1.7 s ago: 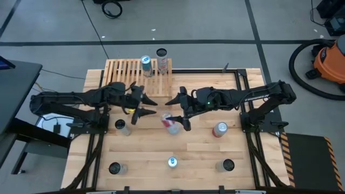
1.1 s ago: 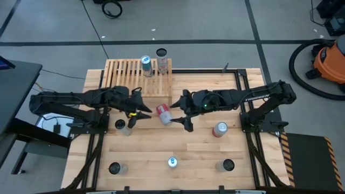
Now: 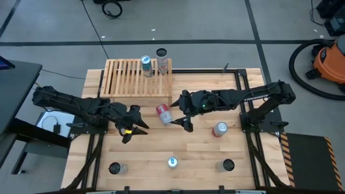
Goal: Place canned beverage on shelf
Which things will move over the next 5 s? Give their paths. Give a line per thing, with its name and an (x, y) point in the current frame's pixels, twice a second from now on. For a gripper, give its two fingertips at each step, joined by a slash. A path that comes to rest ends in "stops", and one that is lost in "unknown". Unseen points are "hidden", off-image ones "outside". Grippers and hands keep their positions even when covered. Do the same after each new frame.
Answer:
robot's left gripper: (149, 128)/(147, 134) (147, 132)/(145, 137) (136, 130)/(133, 136) (132, 128)/(130, 134) (132, 127)/(130, 133) (132, 127)/(130, 133) (132, 127)/(130, 133) (132, 127)/(130, 133) (133, 124)/(132, 130) (135, 121)/(134, 127) (135, 121)/(134, 127)
robot's right gripper: (170, 123)/(170, 107) (168, 128)/(168, 112) (157, 119)/(163, 108) (160, 117)/(169, 108) (160, 120)/(169, 111) (161, 122)/(170, 114) (160, 124)/(167, 116) (162, 125)/(168, 118) (166, 129)/(170, 120) stops

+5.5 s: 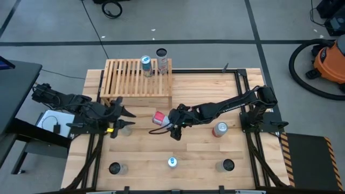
red and silver beverage can: (164, 120) (164, 119) (163, 119) (164, 120) (164, 122) (163, 124) (163, 129) (163, 130) stops
robot's left gripper: (136, 117)/(135, 123) (136, 116)/(135, 124) (136, 112)/(134, 128) (137, 111)/(135, 127) (139, 110)/(137, 126) (140, 107)/(138, 124) (154, 115)/(152, 129) (161, 123)/(159, 135) (162, 128)/(160, 140) stops
robot's right gripper: (167, 129)/(170, 119) (167, 128)/(170, 118) (167, 127)/(170, 117) (167, 127)/(170, 117) (167, 130)/(170, 120) (167, 133)/(170, 123) (166, 137)/(168, 127) stops

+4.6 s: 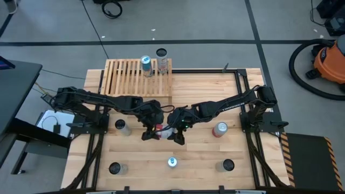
red and silver beverage can: (163, 131) (163, 132) (161, 134) (159, 120) (150, 109) (142, 104) (137, 103) (137, 103) (138, 103) (140, 104) (143, 104)
robot's left gripper: (161, 129)/(159, 140) (161, 130)/(159, 139) (159, 131)/(157, 140) (157, 115)/(158, 127) (149, 105)/(154, 116) (138, 103)/(147, 111) (134, 100)/(143, 107) (134, 100)/(143, 107) (135, 101)/(145, 107) stops
robot's right gripper: (167, 138)/(168, 128) (167, 139)/(168, 129) (168, 142)/(168, 130) (174, 137)/(172, 123) (176, 129)/(175, 114) (170, 123)/(170, 107) (167, 115)/(168, 100) (166, 112)/(166, 95) (156, 104)/(158, 87) (149, 108)/(151, 92) (148, 105)/(151, 90)

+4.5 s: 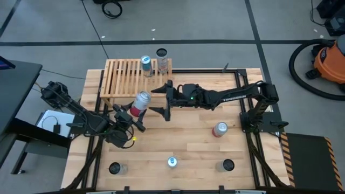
red and silver beverage can: (140, 104) (143, 104) (146, 104) (148, 103) (148, 103) (148, 103) (149, 98) (150, 92) (149, 91) (148, 90) (149, 88)
robot's left gripper: (137, 101)/(146, 109) (137, 101)/(147, 108) (140, 101)/(149, 109) (145, 100)/(154, 109) (145, 99)/(154, 109) (144, 99)/(154, 109) (138, 96)/(148, 107) (131, 98)/(141, 109) stops
robot's right gripper: (149, 108)/(151, 92) (148, 105)/(151, 90) (145, 103)/(149, 91) (144, 105)/(147, 92) (145, 104)/(147, 93) (145, 102)/(147, 92) (146, 97)/(148, 87) (145, 94)/(148, 83) (145, 92)/(148, 82) (143, 92)/(144, 81) (145, 86)/(147, 75)

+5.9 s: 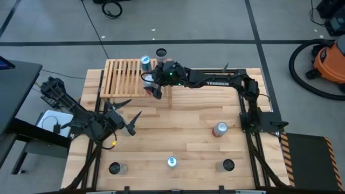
robot's left gripper: (131, 100)/(141, 111) (131, 100)/(141, 111) (131, 97)/(141, 108) (137, 91)/(146, 103) (137, 83)/(145, 94) (140, 82)/(147, 93) (139, 78)/(146, 89) (141, 81)/(147, 92) (142, 82)/(147, 93) (144, 84)/(148, 96) (142, 81)/(148, 95)
robot's right gripper: (144, 88)/(147, 74) (148, 87)/(151, 72) (171, 93)/(172, 78) (192, 104)/(194, 90) (199, 113)/(200, 99) (202, 117)/(203, 103) (203, 115)/(205, 102) stops

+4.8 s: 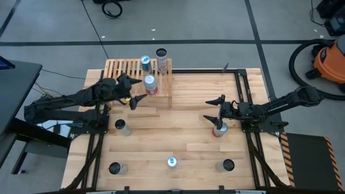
red and silver beverage can: (150, 85) (150, 85) (150, 85) (150, 85) (151, 85) (151, 85) (151, 85) (151, 85) (149, 82) (146, 79) (139, 78)
robot's left gripper: (142, 81)/(147, 94) (140, 79)/(147, 91) (140, 78)/(147, 90) (141, 77)/(148, 89) (146, 75)/(152, 87) (149, 76)/(154, 89) (151, 76)/(155, 89) (151, 77)/(154, 86) (149, 75)/(154, 84) (143, 71)/(150, 78) (132, 70)/(141, 74)

